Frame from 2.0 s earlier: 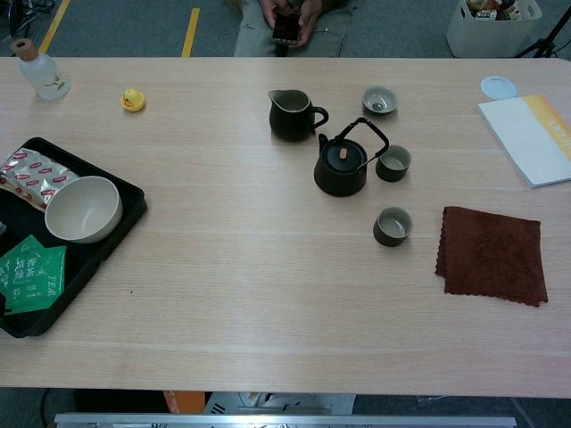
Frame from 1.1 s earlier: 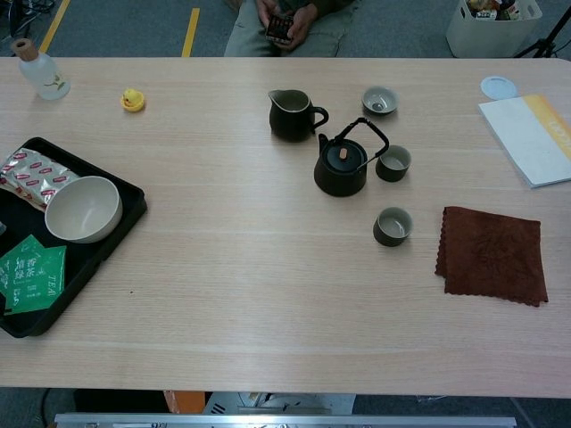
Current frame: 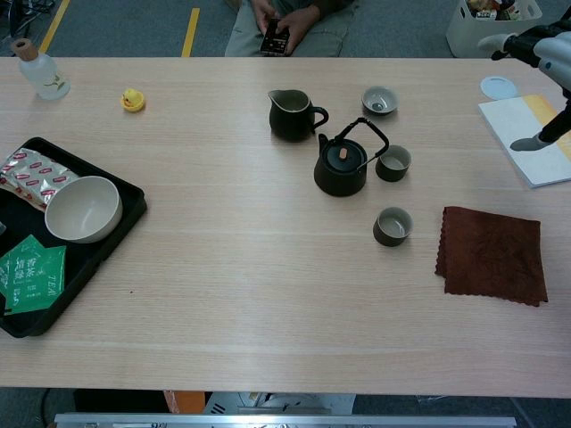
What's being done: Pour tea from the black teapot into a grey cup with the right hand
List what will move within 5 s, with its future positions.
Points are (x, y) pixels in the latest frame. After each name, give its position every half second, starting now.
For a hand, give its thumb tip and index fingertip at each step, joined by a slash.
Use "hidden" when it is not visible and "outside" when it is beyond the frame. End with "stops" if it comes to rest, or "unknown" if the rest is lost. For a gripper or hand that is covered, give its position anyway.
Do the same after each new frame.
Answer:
smartphone: (276, 37) (276, 37) (275, 38) (275, 37) (274, 31) (274, 31) (272, 30) (275, 27) (267, 30) (270, 29) (272, 28)
right robot hand: (511, 146)/(479, 45) (453, 154)/(422, 82) (419, 161)/(393, 98) (397, 183)/(370, 126) (408, 207)/(375, 149) (419, 212)/(385, 158) (403, 194)/(379, 152) (401, 179)/(386, 144) (410, 169)/(386, 112) (409, 168)/(386, 113) (384, 172)/(360, 119)
human hand on the left: (275, 16)/(266, 34) (273, 17)/(265, 34) (270, 19)/(265, 34) (269, 20)/(263, 33) (267, 15)/(258, 33) (265, 17)/(258, 32) (264, 16)/(255, 33) (267, 13)/(260, 28) (259, 14)/(252, 33) (261, 15)/(255, 30) (262, 13)/(256, 29)
human hand on the right: (277, 30)/(286, 53) (279, 31)/(286, 53) (278, 32)/(285, 53) (285, 37)/(285, 53) (283, 37)/(282, 53) (277, 36)/(282, 52) (277, 29)/(280, 49) stops

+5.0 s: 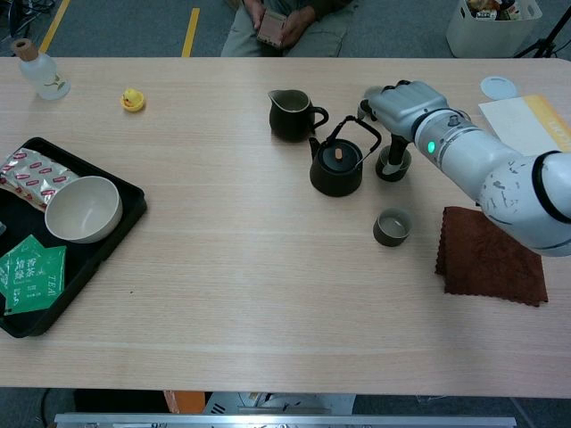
black teapot: (338, 162) (329, 170) (328, 173) (327, 174) (327, 180) (326, 187) (325, 192) (325, 193) (325, 193) stops
smartphone: (272, 28) (262, 29) (263, 29) (274, 13) (282, 11) (279, 16) (280, 21) (282, 26) (283, 27) stops
right robot hand: (384, 172)/(360, 119) (364, 177)/(336, 124) (358, 171)/(332, 116) (350, 177)/(323, 125) (342, 181)/(318, 130) (336, 181)/(319, 137) (328, 182)/(315, 145) (323, 188)/(313, 156) (319, 194)/(316, 167) (315, 194)/(322, 170) (313, 193)/(325, 167)
human hand on the left: (262, 13)/(256, 29) (256, 13)/(246, 29) (256, 12)/(247, 27) (267, 3)/(259, 15) (272, 2)/(266, 12) (270, 4)/(263, 17) (271, 9)/(264, 23) (274, 15)/(266, 28) (276, 16)/(267, 30) (277, 18)/(268, 32) (283, 19)/(269, 33)
human hand on the right: (283, 33)/(280, 47) (274, 17)/(274, 41) (269, 10)/(271, 45) (287, 6)/(282, 29) (294, 12)/(287, 29) (284, 9)/(288, 31) (286, 21)/(288, 35) (294, 29)/(286, 40) (294, 35)/(287, 41) stops

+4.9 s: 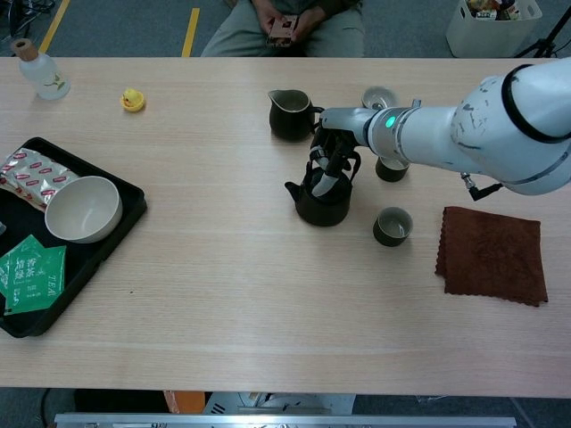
black teapot: (323, 191) (319, 183) (317, 176) (324, 162) (335, 151) (333, 144) (356, 142) (387, 149) (423, 157) (443, 167) (448, 172)
right robot hand: (313, 194)/(325, 169) (311, 190)/(326, 159) (308, 180)/(328, 149) (291, 146)/(334, 133) (297, 118)/(343, 120) (320, 95)/(342, 111) (338, 95)/(362, 110) (366, 105)/(392, 116) (401, 120)/(428, 128) (419, 138)/(447, 141) (419, 154)/(449, 152)
human hand on the left: (285, 20)/(269, 33) (278, 18)/(269, 32) (274, 19)/(268, 31) (277, 27)/(268, 33) stops
human hand on the right: (294, 37)/(287, 45) (294, 37)/(288, 45) (292, 34)/(287, 44) (287, 24)/(289, 44) (288, 22)/(289, 43) (283, 29)/(288, 44) (285, 29)/(289, 44) stops

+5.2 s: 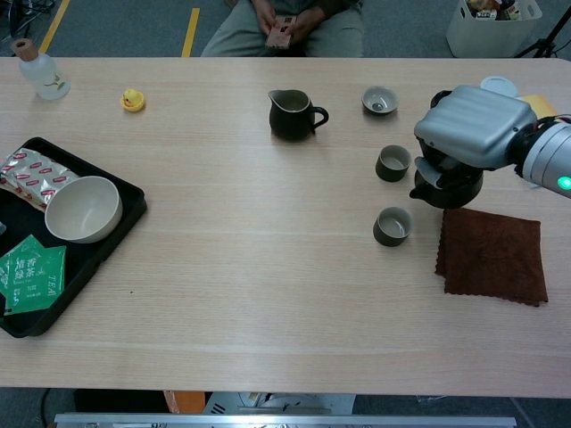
black teapot: (448, 173) (437, 172) (436, 170) (438, 168) (439, 177) (433, 180) (405, 172) (368, 165) (350, 176) (349, 182) (348, 187)
right robot hand: (418, 160)/(448, 156) (401, 170)/(434, 161) (401, 173)/(433, 163) (404, 172)/(436, 162) (406, 176)/(438, 166) (405, 164)/(435, 160) (381, 142)/(408, 144) (347, 126)/(371, 134) (326, 141)/(350, 149) (326, 148)/(349, 155) (325, 153)/(348, 160)
human hand on the left: (277, 25)/(268, 34) (285, 23)/(269, 35) (280, 23)/(269, 34) (279, 22)/(269, 33) (281, 24)/(269, 34) (281, 24)/(269, 34) (279, 24)/(269, 34) (277, 24)/(269, 34) (279, 23)/(269, 35) (285, 24)/(272, 38) (294, 25)/(274, 39)
human hand on the right: (286, 31)/(289, 45) (286, 32)/(289, 45) (287, 34)/(289, 45) (286, 33)/(289, 45) (285, 31)/(289, 45) (286, 32)/(289, 45) (288, 33)/(289, 45) (289, 32)/(289, 46) (291, 34)/(290, 47) (291, 37)/(296, 49) (301, 37)/(298, 51)

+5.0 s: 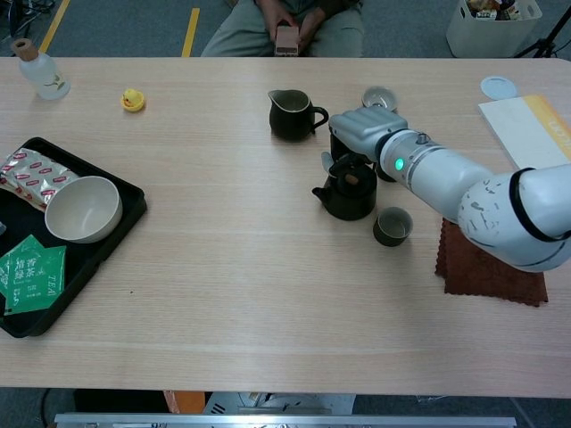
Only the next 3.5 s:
right robot hand: (325, 153)/(348, 160) (314, 184)/(338, 163) (308, 186)/(328, 155) (330, 170)/(330, 129) (419, 149)/(400, 93) (507, 138)/(494, 79) outside outside

